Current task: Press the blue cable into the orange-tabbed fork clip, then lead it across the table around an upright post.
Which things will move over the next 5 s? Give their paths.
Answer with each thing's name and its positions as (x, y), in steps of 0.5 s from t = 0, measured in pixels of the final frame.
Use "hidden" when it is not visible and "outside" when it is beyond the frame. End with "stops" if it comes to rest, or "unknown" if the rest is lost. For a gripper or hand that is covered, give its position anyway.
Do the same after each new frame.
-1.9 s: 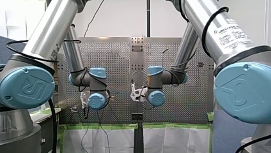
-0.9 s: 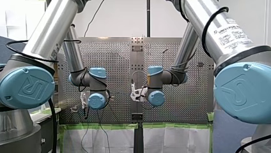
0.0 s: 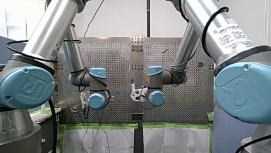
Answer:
robot's left gripper: (106, 93) (106, 93) (106, 93) (106, 93) (106, 93) (107, 93) (106, 93) (107, 95) (106, 96) (100, 94) (99, 91)
robot's right gripper: (145, 90) (145, 90) (145, 90) (145, 90) (145, 90) (145, 96) (145, 103) (145, 103) (145, 106) (143, 100) (141, 90)

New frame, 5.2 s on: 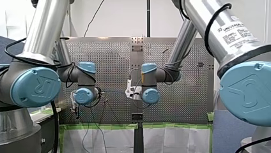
robot's left gripper: (98, 92) (97, 96) (94, 99) (94, 105) (95, 107) (94, 105) (94, 104) (93, 105) (93, 111) (91, 113) (91, 107)
robot's right gripper: (141, 91) (139, 97) (143, 102) (143, 107) (140, 105) (142, 106) stops

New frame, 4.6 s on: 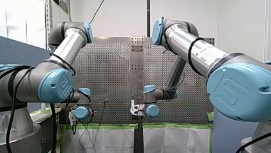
robot's left gripper: (91, 113) (91, 105) (92, 103) (92, 103) (92, 106) (92, 105) (93, 109) (93, 110) (92, 111) (93, 104) (94, 102)

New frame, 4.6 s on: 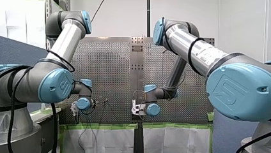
robot's right gripper: (143, 108) (144, 108) (143, 108) (143, 109) (143, 108) (144, 107) (145, 106) (147, 103) stops

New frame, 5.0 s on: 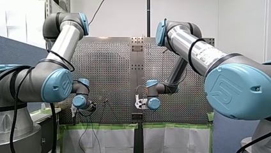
robot's left gripper: (94, 108) (94, 104) (94, 102) (96, 94) (101, 99) (102, 106) (102, 104) (105, 102) (109, 99) (112, 103) (113, 103)

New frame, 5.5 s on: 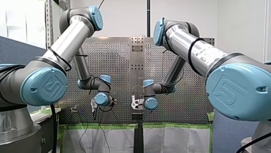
robot's left gripper: (112, 102) (112, 102) (110, 102) (112, 102) (115, 99) (116, 103) (119, 106) (118, 107) (120, 100) (122, 89) (123, 77)
robot's right gripper: (143, 103) (143, 103) (143, 103) (143, 103) (143, 103) (143, 103) (143, 103) (143, 103) (144, 103) (143, 94) (144, 81)

